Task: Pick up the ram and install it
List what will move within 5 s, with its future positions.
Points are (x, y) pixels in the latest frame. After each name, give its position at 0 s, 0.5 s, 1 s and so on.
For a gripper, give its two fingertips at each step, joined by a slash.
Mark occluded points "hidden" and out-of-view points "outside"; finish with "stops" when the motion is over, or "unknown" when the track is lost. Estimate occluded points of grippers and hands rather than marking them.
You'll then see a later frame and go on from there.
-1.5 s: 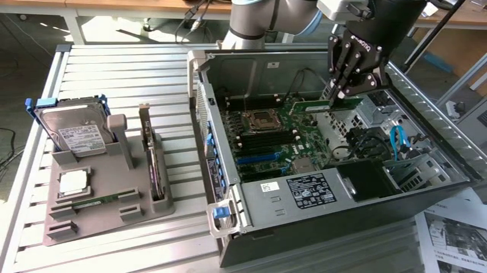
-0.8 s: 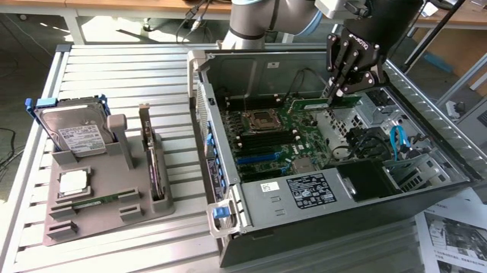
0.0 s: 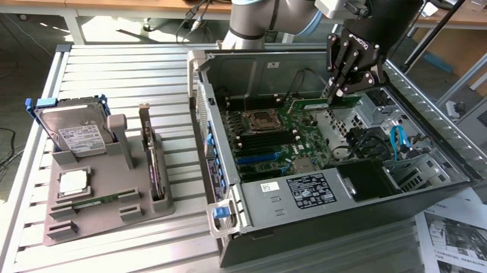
green RAM stick: (326, 104) (324, 106) (322, 108) (319, 110) (316, 113) (311, 115) (306, 117) (301, 118) (295, 120) (289, 122) (283, 124)
gripper: (333, 98)/(334, 100) (332, 99)/(333, 101) (330, 103)/(331, 104) (325, 106)/(326, 107) (321, 109)/(322, 110) (317, 110)/(318, 112) (311, 113)/(312, 114) (306, 113)/(307, 114) (300, 115)/(301, 117) (291, 118)/(291, 119) (288, 119)/(288, 121)

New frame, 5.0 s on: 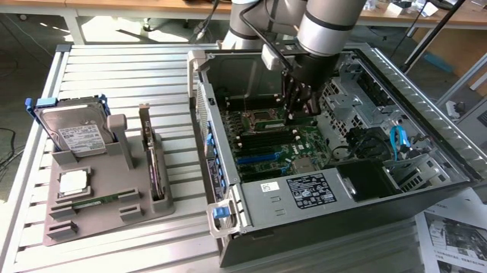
green RAM stick: (283, 124) (280, 126) (276, 129) (273, 132) (271, 134) (269, 135) stops
gripper: (288, 119)/(288, 121) (286, 122)/(287, 123) (283, 126)/(284, 127) (280, 129)/(280, 130) (277, 130)/(277, 131) (276, 131)/(276, 133) stops

